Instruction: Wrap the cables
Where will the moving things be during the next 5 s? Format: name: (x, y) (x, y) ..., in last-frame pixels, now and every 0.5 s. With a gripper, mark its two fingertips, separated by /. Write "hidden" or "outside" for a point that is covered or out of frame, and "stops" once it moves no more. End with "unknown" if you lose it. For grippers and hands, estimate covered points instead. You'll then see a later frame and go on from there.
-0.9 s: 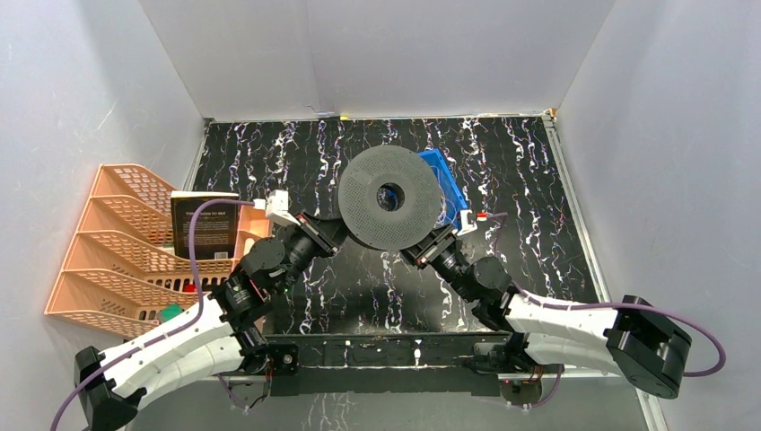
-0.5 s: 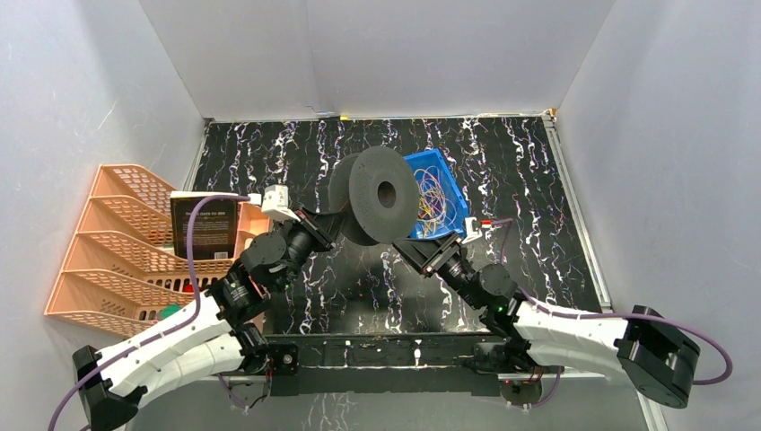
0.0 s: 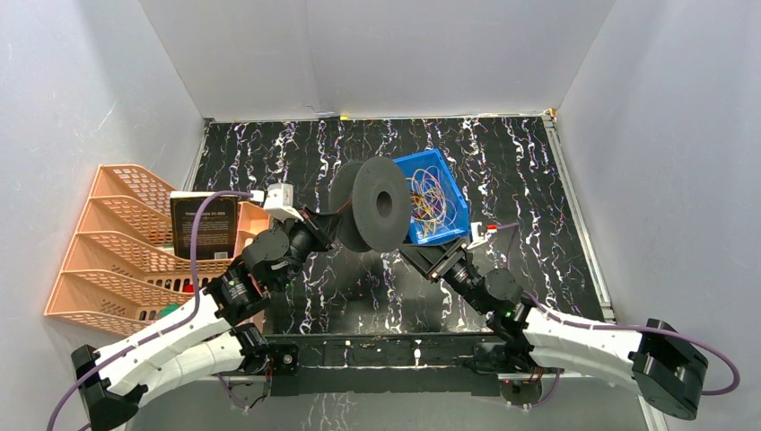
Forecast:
dark gray cable spool: (370, 205) (348, 202) (336, 198) (330, 202) (323, 206) (339, 208) (345, 214) stops
robot's left gripper: (340, 212)/(341, 212) (321, 202)/(322, 202) (321, 185)/(322, 185) (327, 190)/(328, 191) (341, 195)/(341, 195) (363, 200)/(365, 202) (364, 212)/(373, 220) (365, 227)/(382, 239) (366, 229)/(396, 246) (331, 209)/(365, 213) (293, 205)/(328, 201)
robot's right gripper: (401, 244)/(401, 247) (409, 250)/(415, 252) (424, 241)/(438, 242) (437, 247)/(452, 246) (441, 251)/(457, 251) (450, 253)/(467, 255) (455, 253)/(473, 256) (454, 255)/(473, 258) (450, 253)/(474, 255) (447, 229)/(480, 231) (450, 207)/(482, 215)

